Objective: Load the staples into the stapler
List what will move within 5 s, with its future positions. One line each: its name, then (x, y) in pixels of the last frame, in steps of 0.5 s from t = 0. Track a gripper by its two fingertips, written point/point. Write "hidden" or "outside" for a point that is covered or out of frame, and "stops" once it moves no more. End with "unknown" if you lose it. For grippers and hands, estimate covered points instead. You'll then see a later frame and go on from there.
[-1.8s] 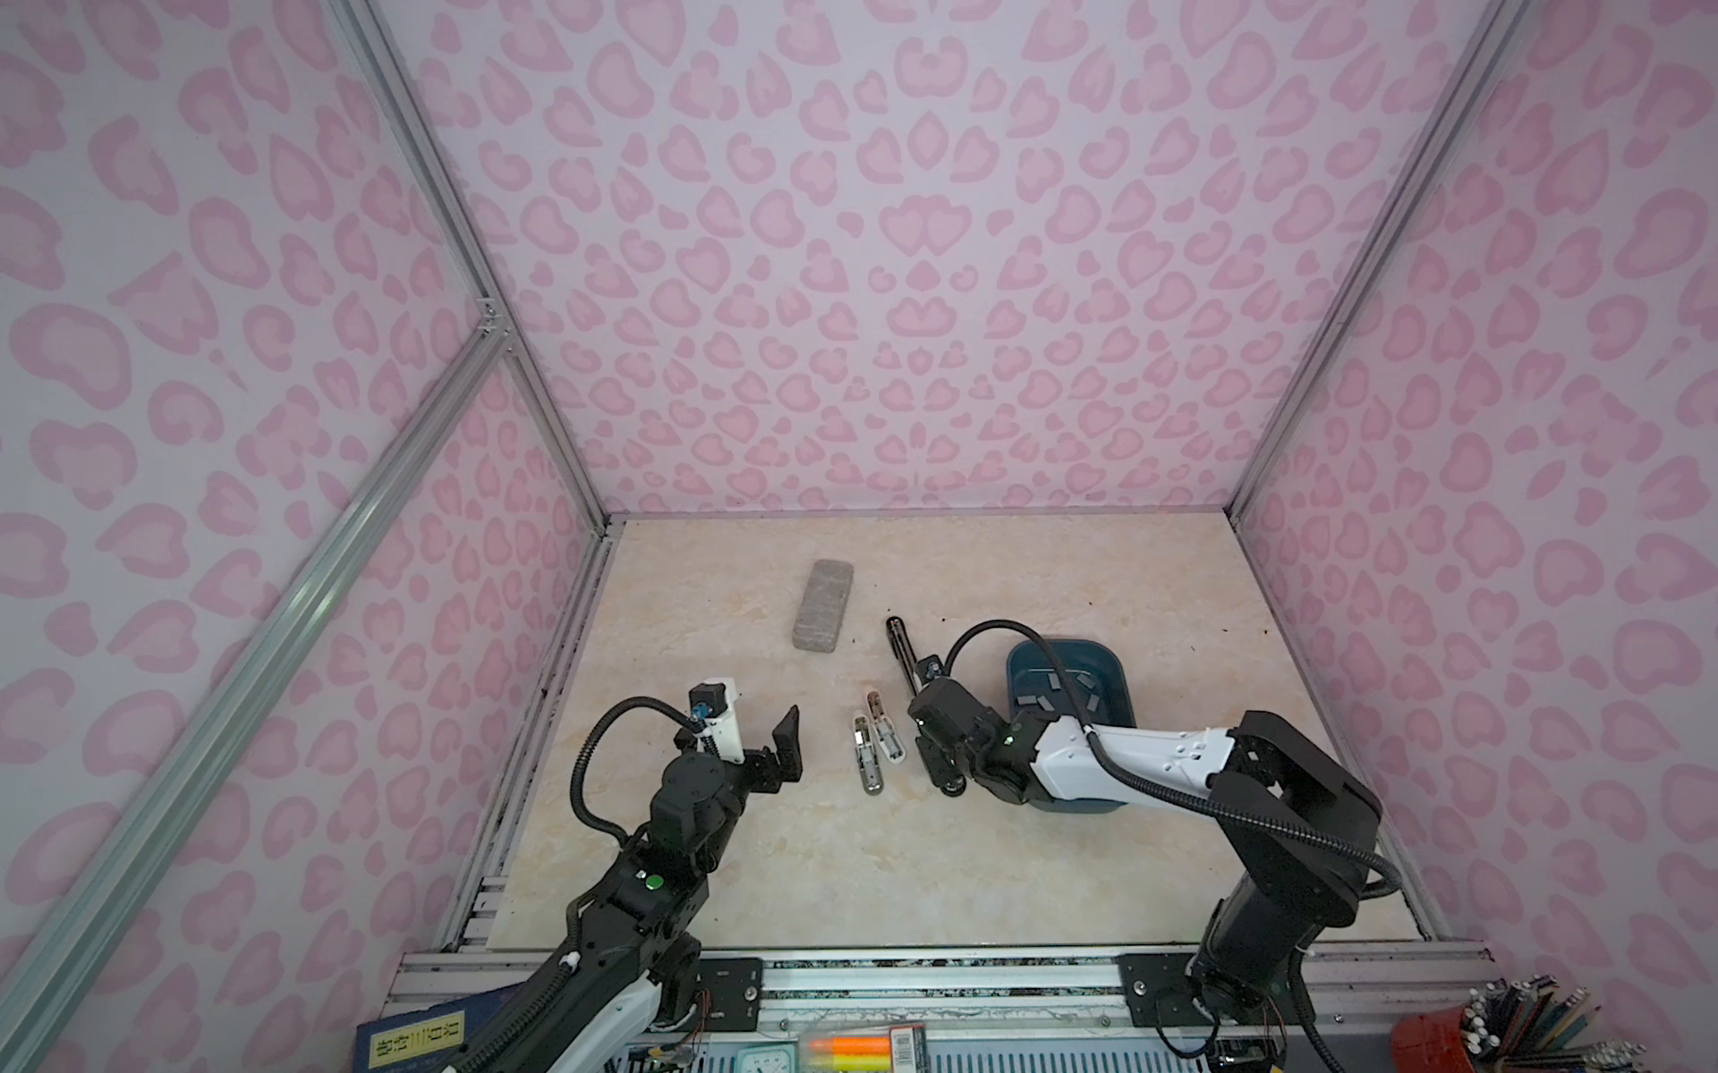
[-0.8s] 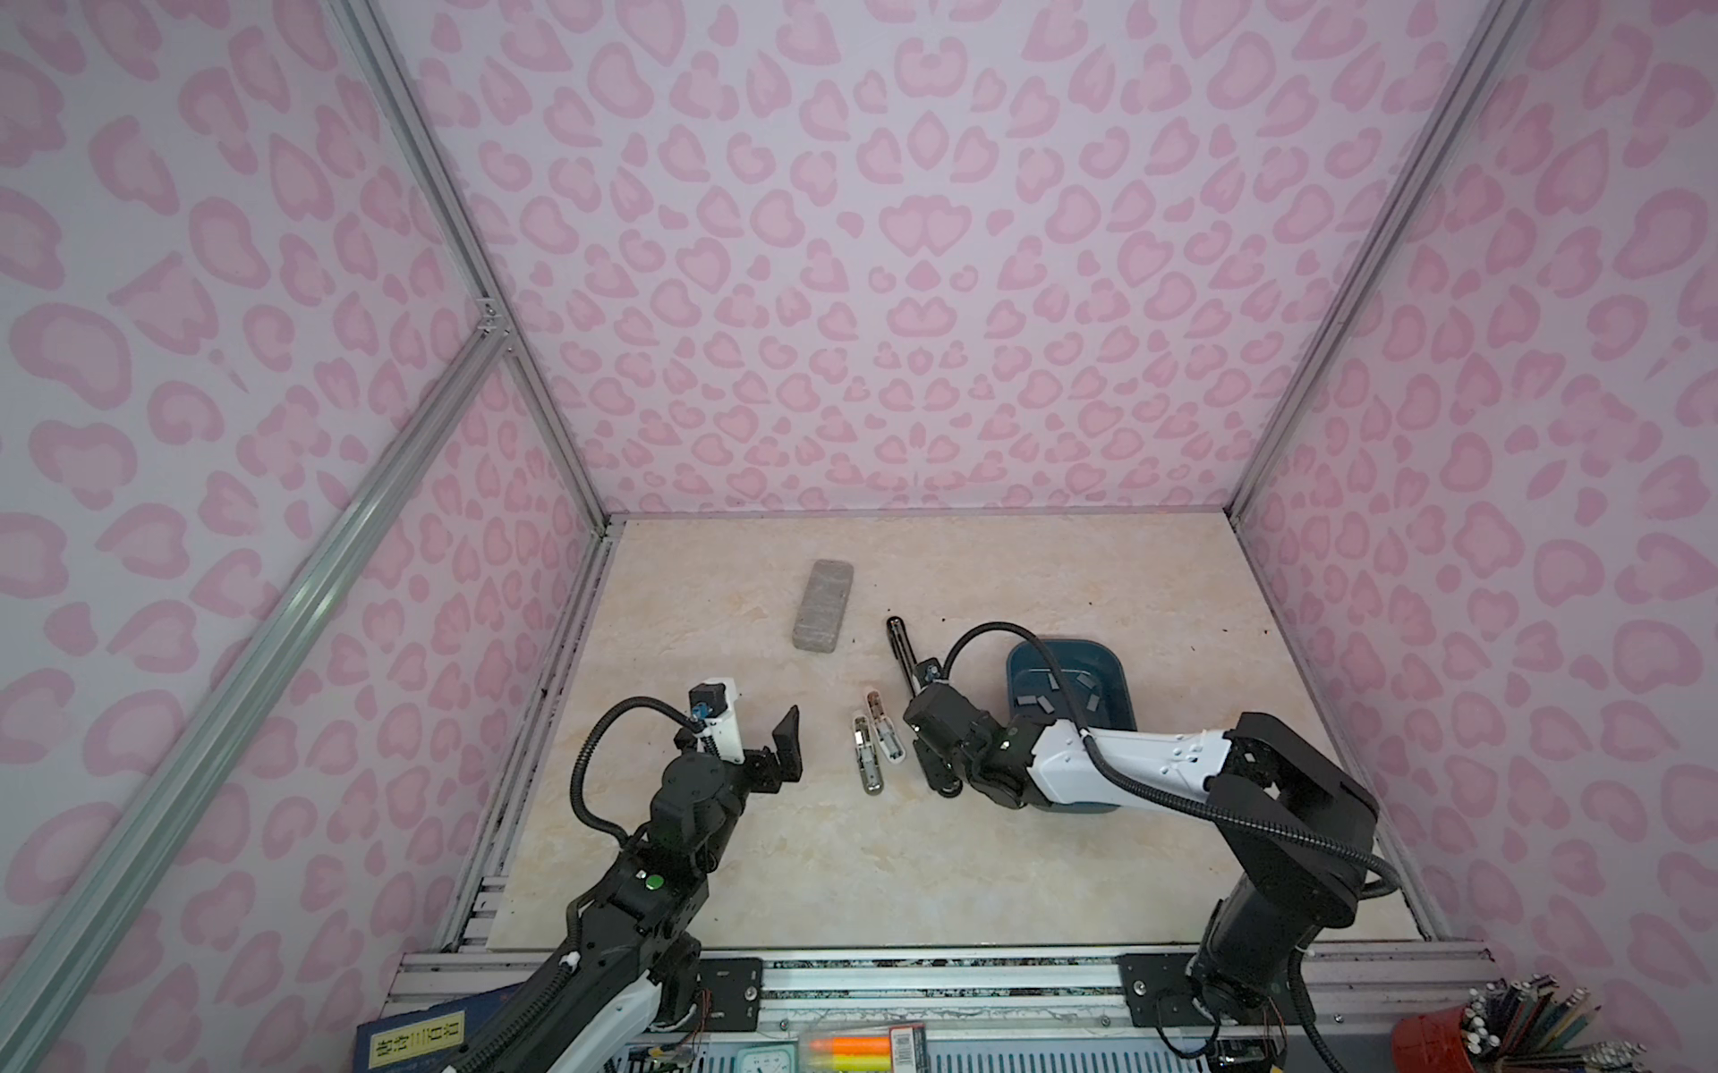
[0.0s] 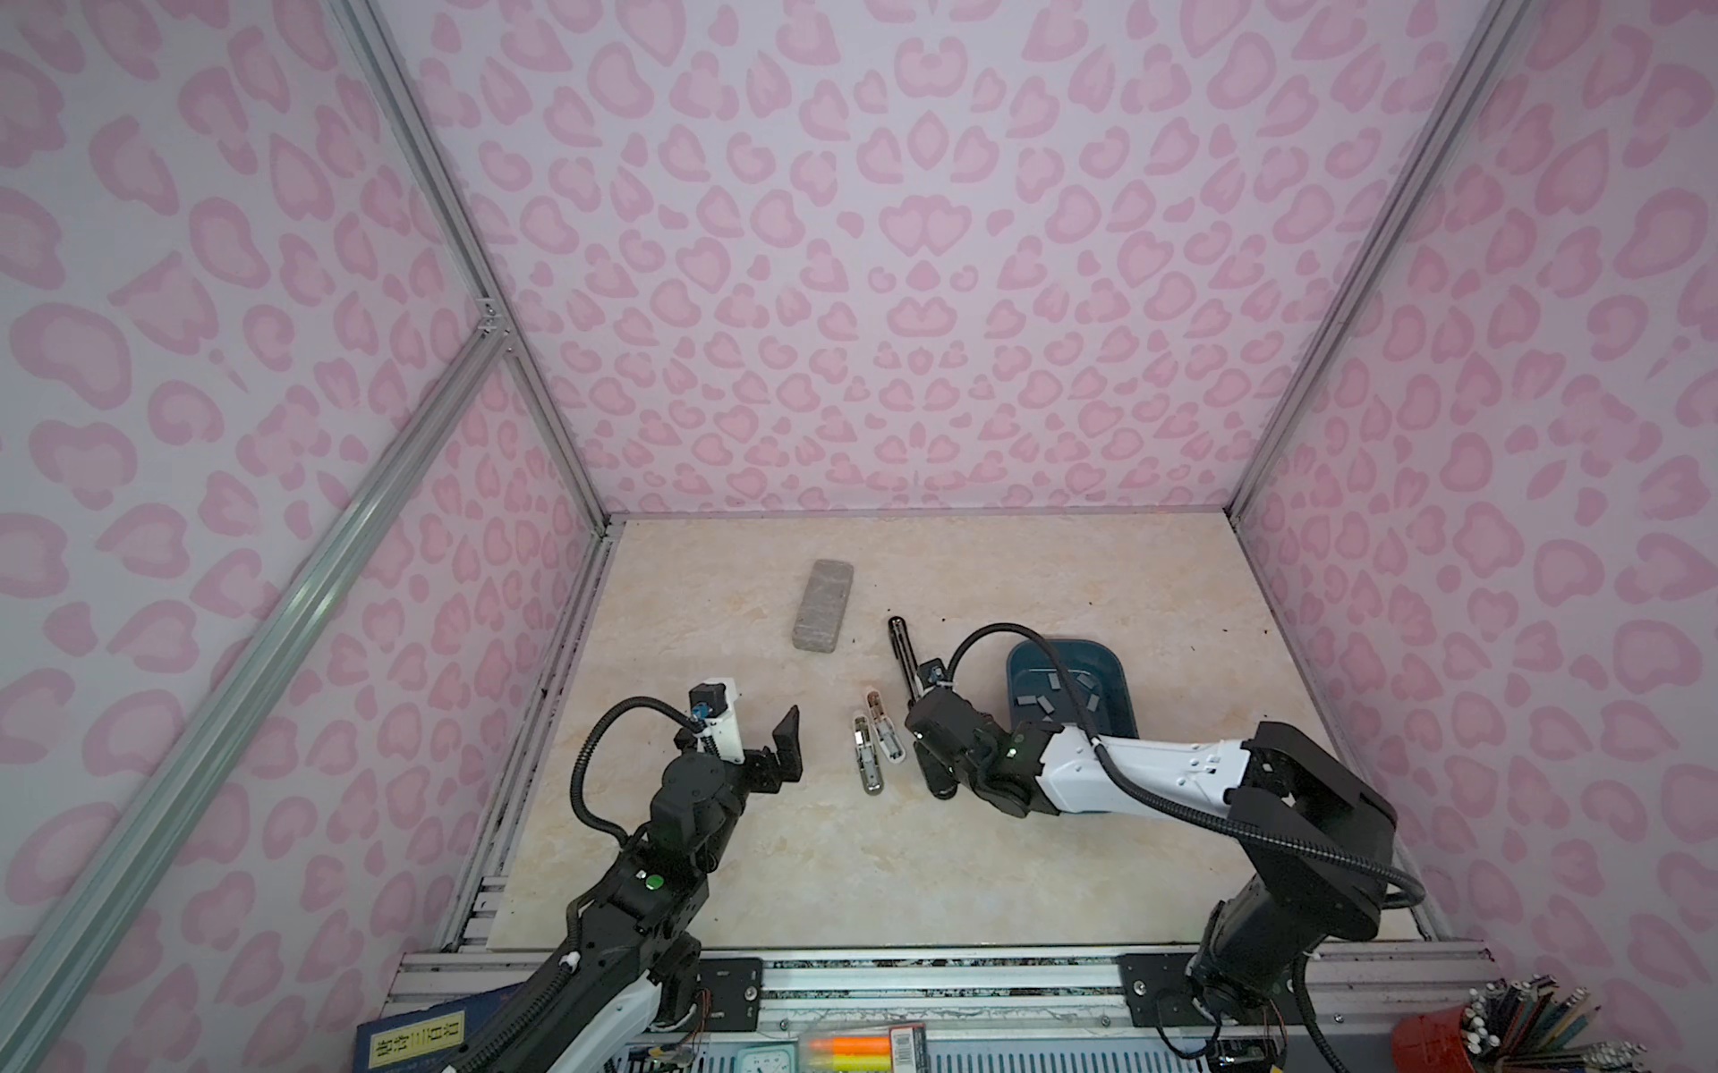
robot's right gripper: (935, 739)/(939, 737) (956, 815)/(960, 813) (948, 839)/(953, 836) (936, 843)/(958, 831) (930, 846)/(951, 835) (941, 838)/(947, 835) (999, 740)/(1004, 739) (1067, 720)/(1072, 720) (1089, 736)/(1100, 737) (1074, 698)/(1093, 700) (1039, 696)/(1055, 695)

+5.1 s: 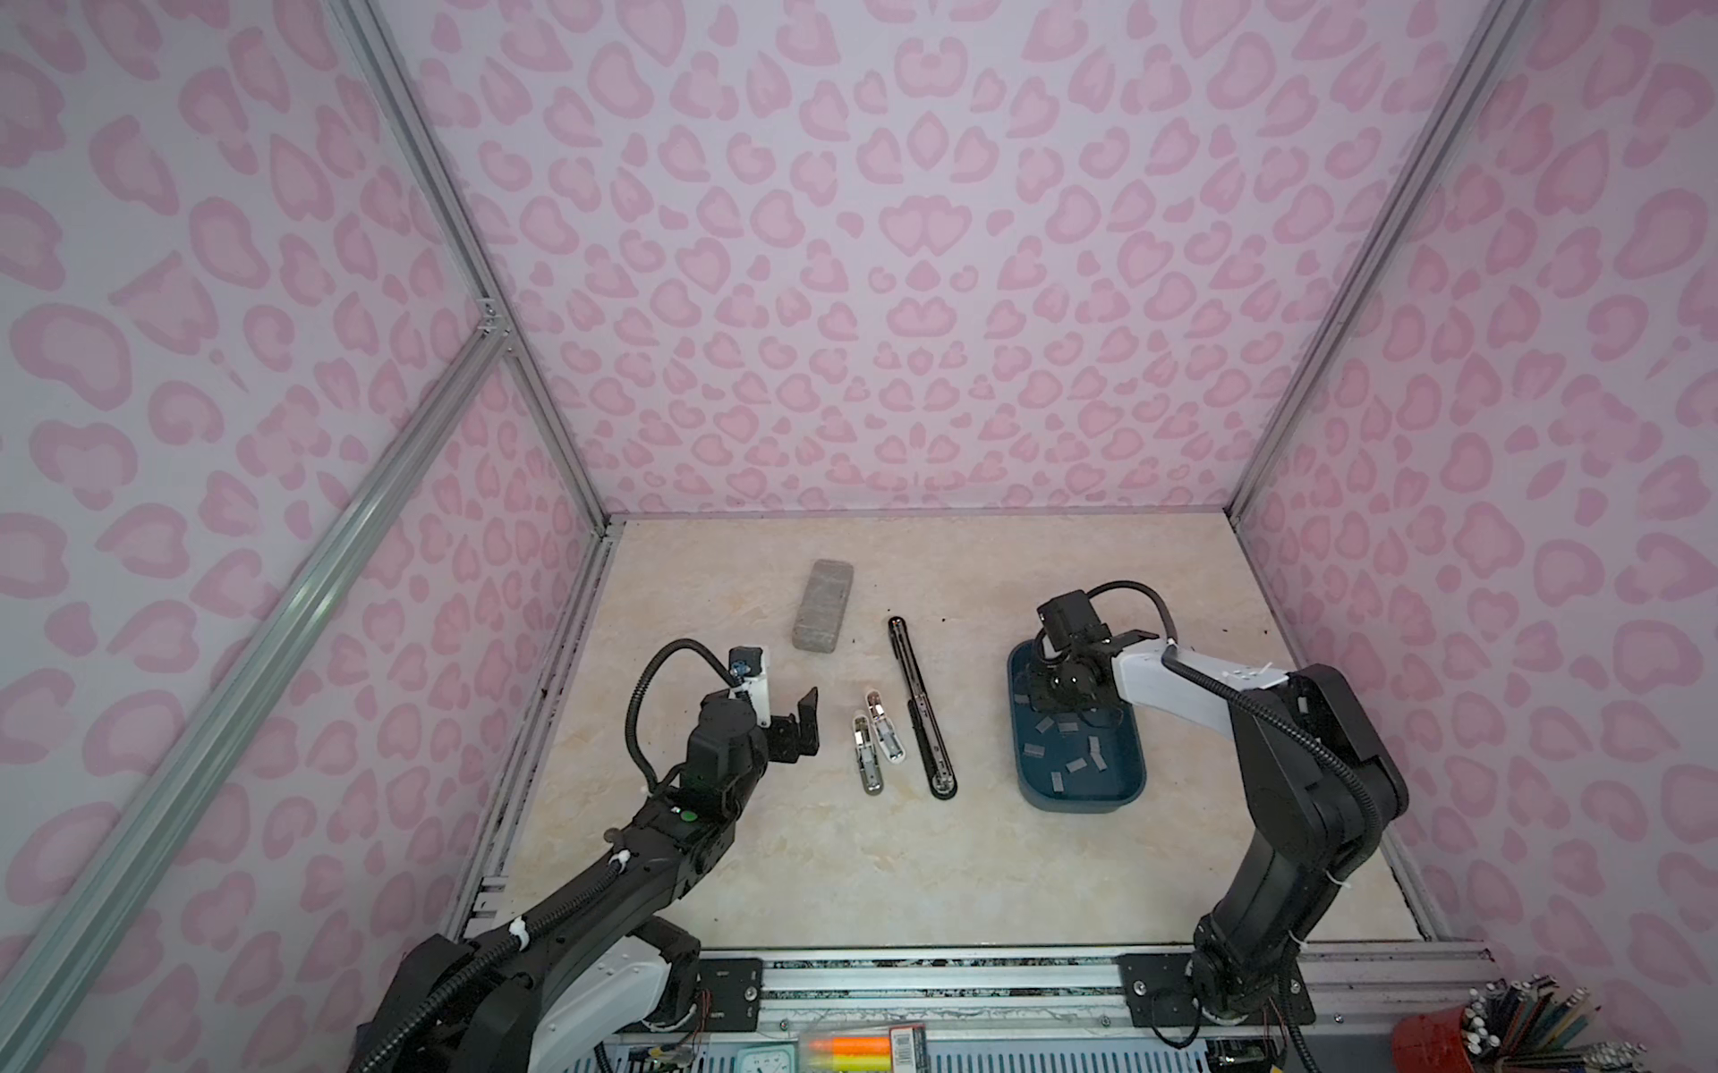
robot's right gripper: (1036, 696)/(1052, 696) (1038, 696)/(1054, 695) (1042, 700)/(1055, 699) (1040, 701)/(1055, 700) (1042, 704)/(1054, 703) (1041, 705)/(1052, 705) (1044, 706)/(1050, 706) (1054, 694)/(1060, 694) (959, 695)/(965, 693) (905, 719)/(910, 717) (923, 717)/(928, 715)

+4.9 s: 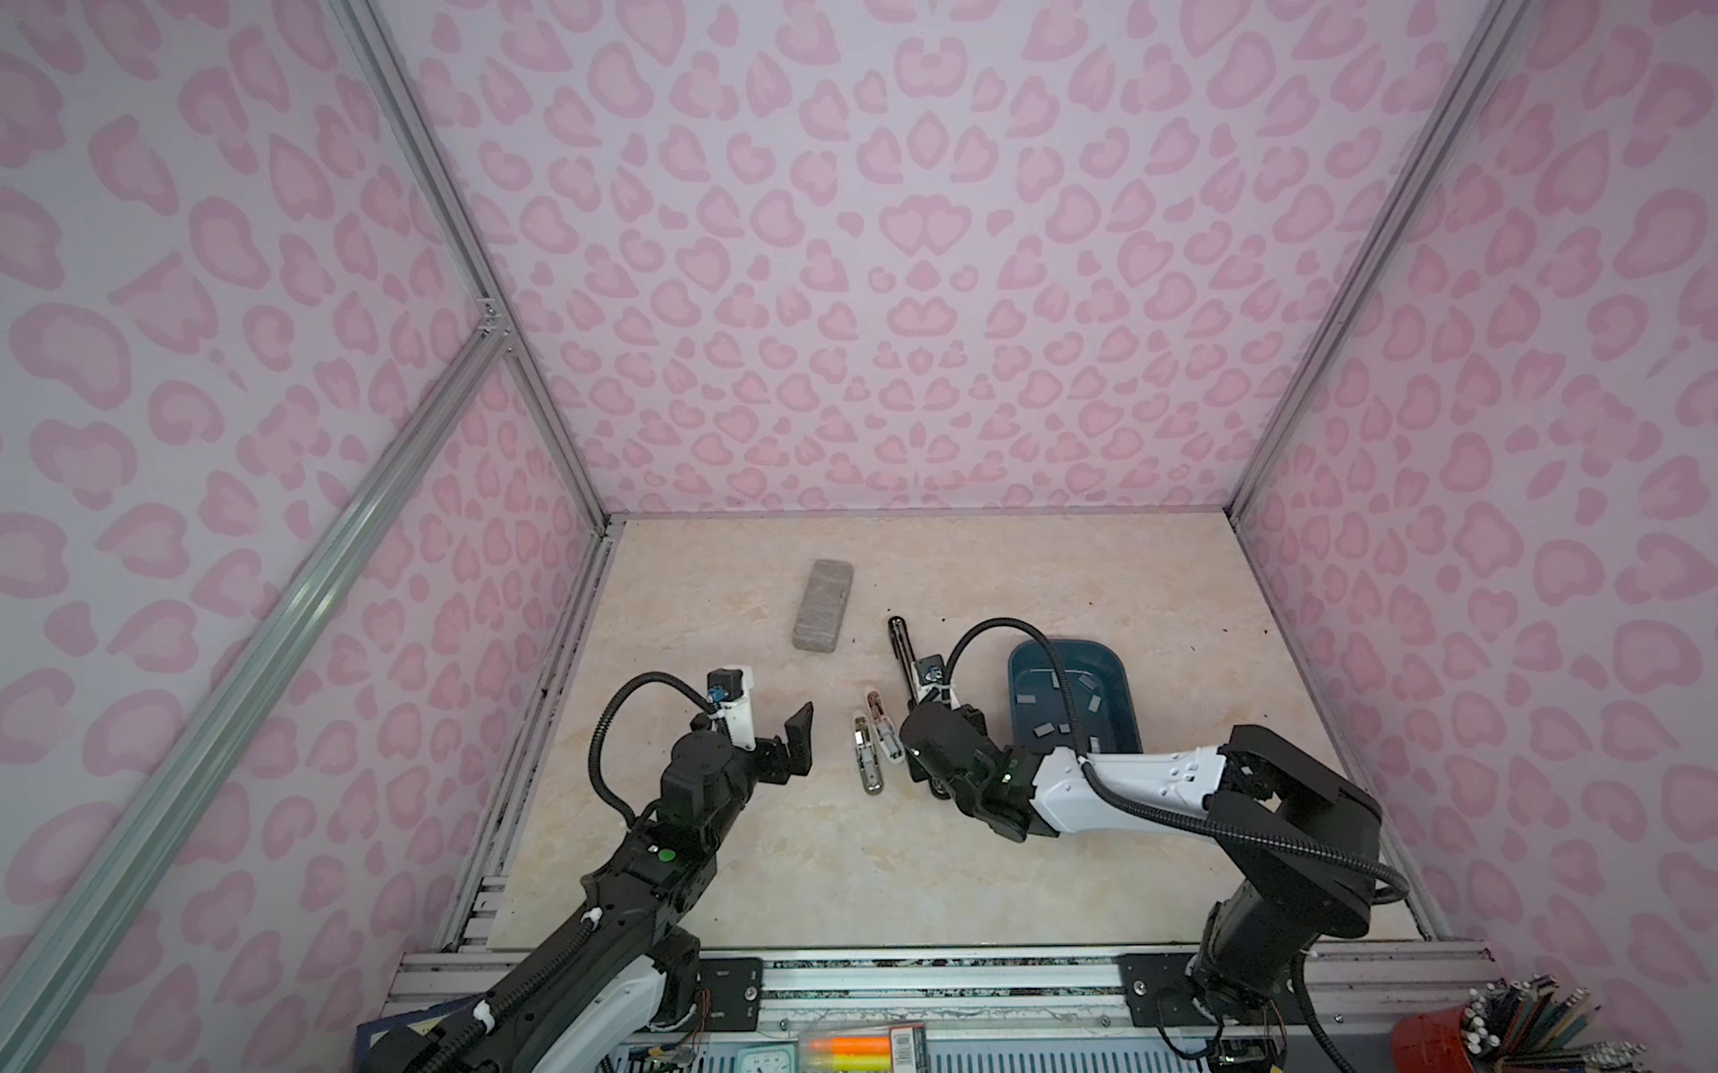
robot's right gripper: (920, 715)/(925, 714) (926, 721)/(930, 720) (929, 728)/(933, 727) (930, 731)/(935, 729) (928, 731)/(932, 730) (928, 733)/(933, 732) (933, 730)/(937, 729) (932, 733)/(937, 731) (932, 734)/(937, 733) stops

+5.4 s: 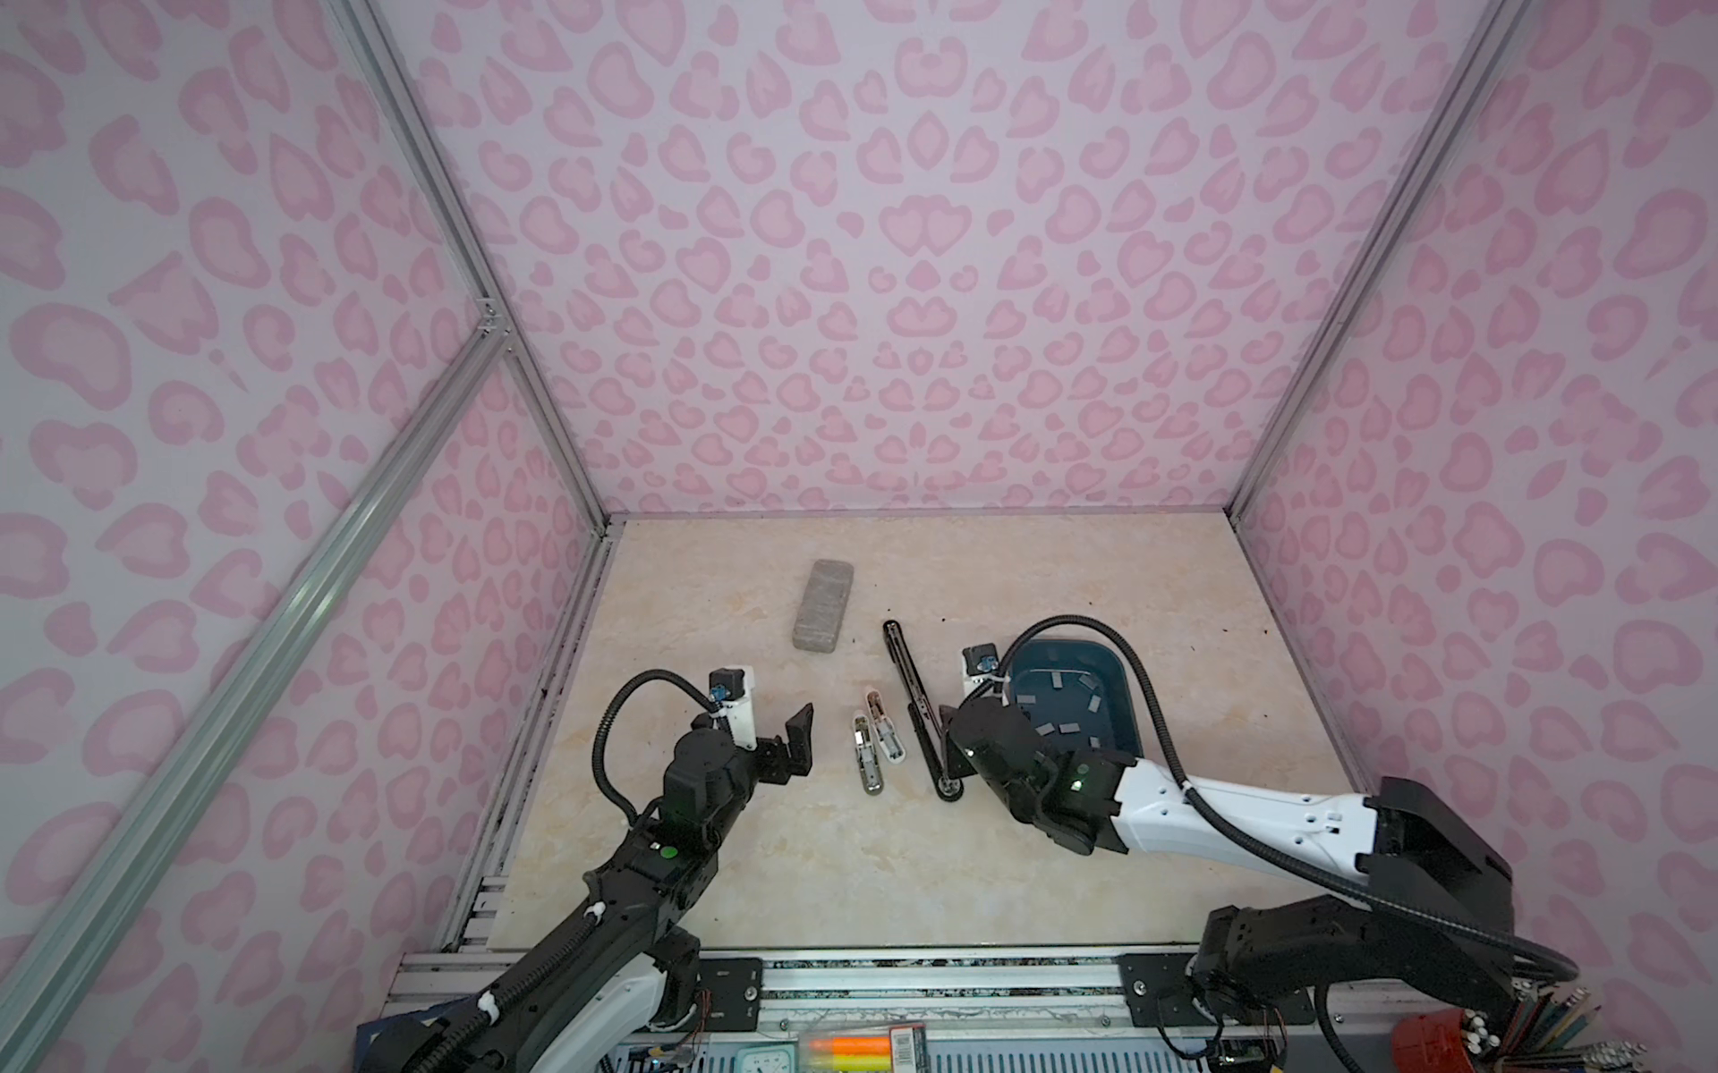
robot's right gripper: (943, 707)/(968, 702) (1064, 670)/(1085, 671) (1054, 684)/(1073, 686) (1048, 680)/(1066, 682) (1051, 678)/(1068, 679) (1051, 674)/(1061, 675) (1052, 673)/(1059, 673) (1048, 659)/(1054, 659) (974, 702)/(980, 700) (903, 724)/(909, 721) (888, 726)/(893, 723)

